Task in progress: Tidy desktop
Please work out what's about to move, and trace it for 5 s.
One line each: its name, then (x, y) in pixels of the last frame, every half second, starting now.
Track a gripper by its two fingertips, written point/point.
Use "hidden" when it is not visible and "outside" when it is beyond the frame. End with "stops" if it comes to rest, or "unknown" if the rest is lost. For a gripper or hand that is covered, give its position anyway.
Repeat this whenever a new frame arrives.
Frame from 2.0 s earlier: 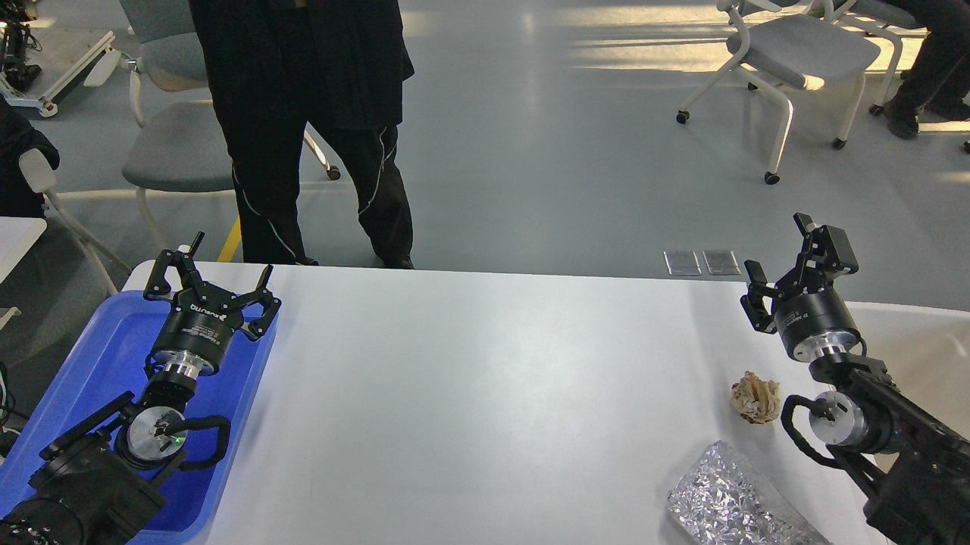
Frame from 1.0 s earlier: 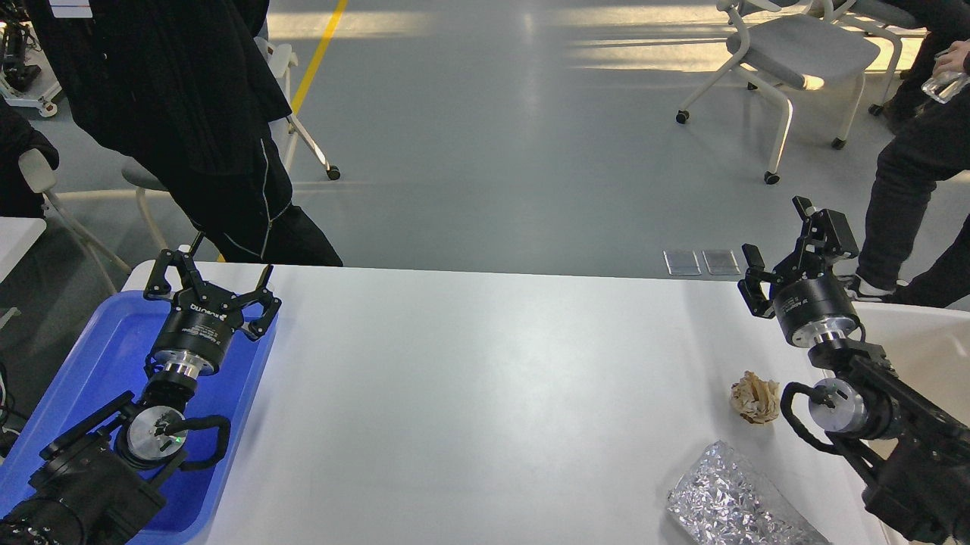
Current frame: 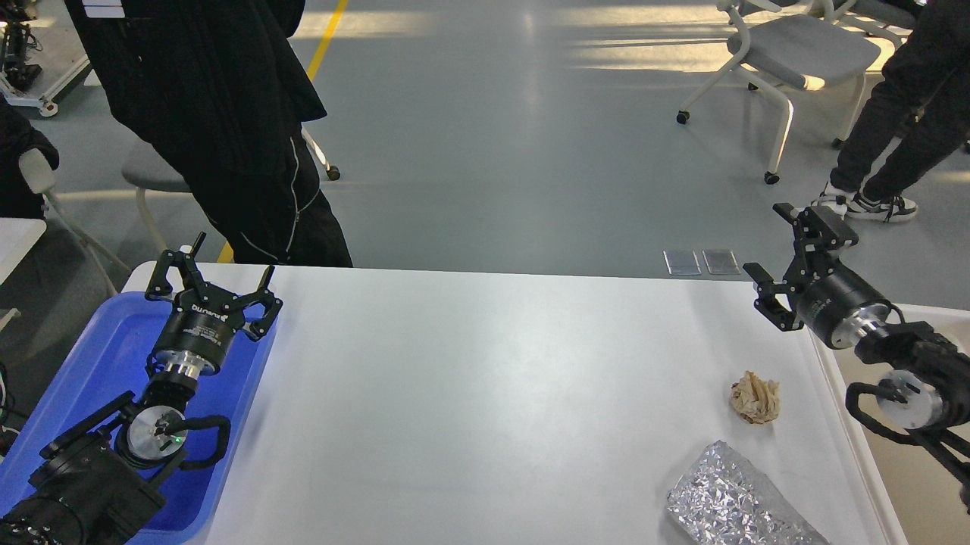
crumpled aluminium foil tray: (740, 507) (740, 507) (740, 507) (740, 507) (740, 507) (740, 507) (740, 507) (737, 501) (773, 473) (826, 389) (853, 334)
robot's right gripper: (790, 199)/(758, 253) (778, 213)/(771, 271) (728, 309)/(765, 331) (740, 420)/(789, 411) (752, 495)/(800, 474) (746, 496)/(795, 482) (764, 485)/(767, 484) (761, 487)/(761, 487) (794, 445)/(794, 445) (842, 361)/(842, 361) (874, 301)/(874, 301)

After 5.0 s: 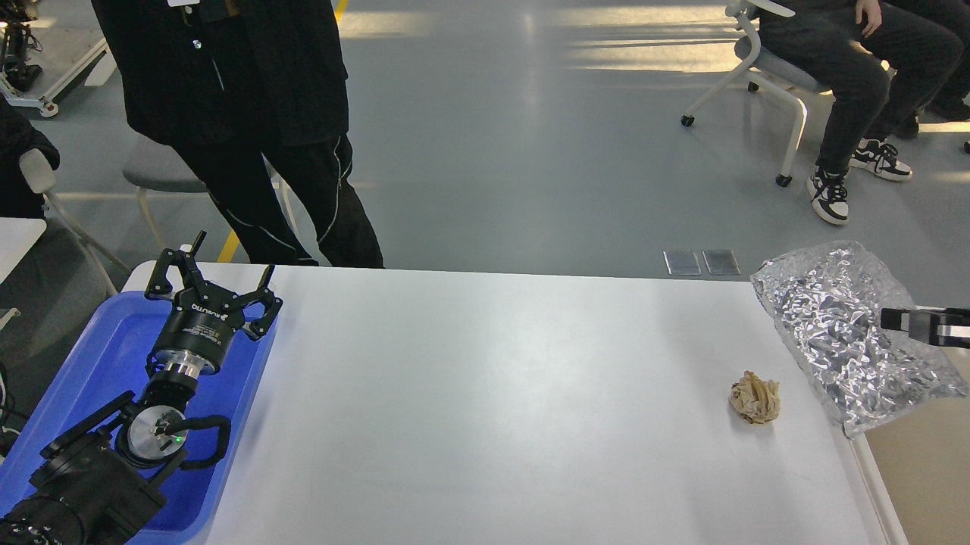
crumpled aluminium foil tray: (853, 333) (881, 313) (918, 294) (955, 329) (952, 386) (946, 404) (941, 413) (940, 418) hidden hidden hidden
robot's right gripper: (874, 300)/(874, 300) (910, 286)/(910, 286) outside outside outside outside outside outside outside outside outside

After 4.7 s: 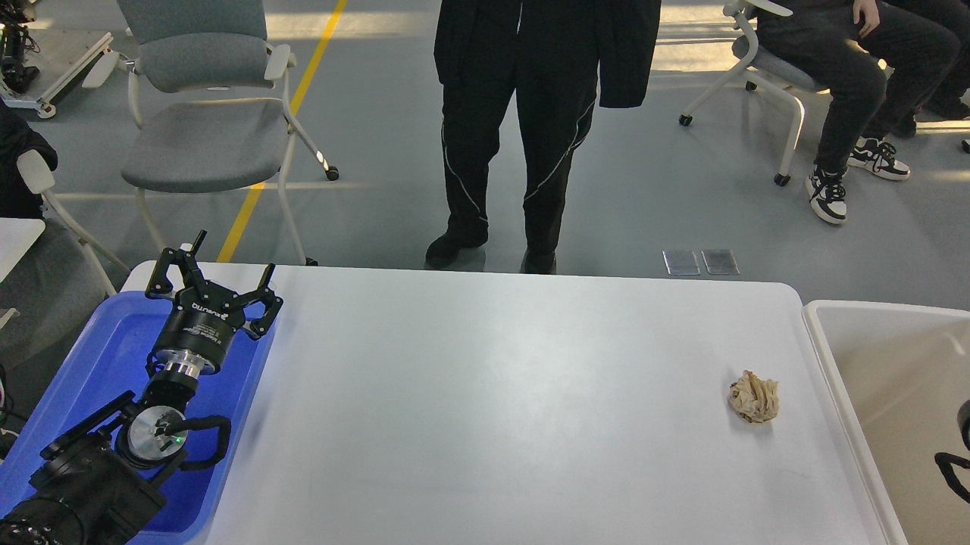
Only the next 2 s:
robot's right gripper: outside (968, 293)/(948, 349) (829, 219)/(785, 266) (832, 207)/(771, 242) (804, 238)/(745, 269)

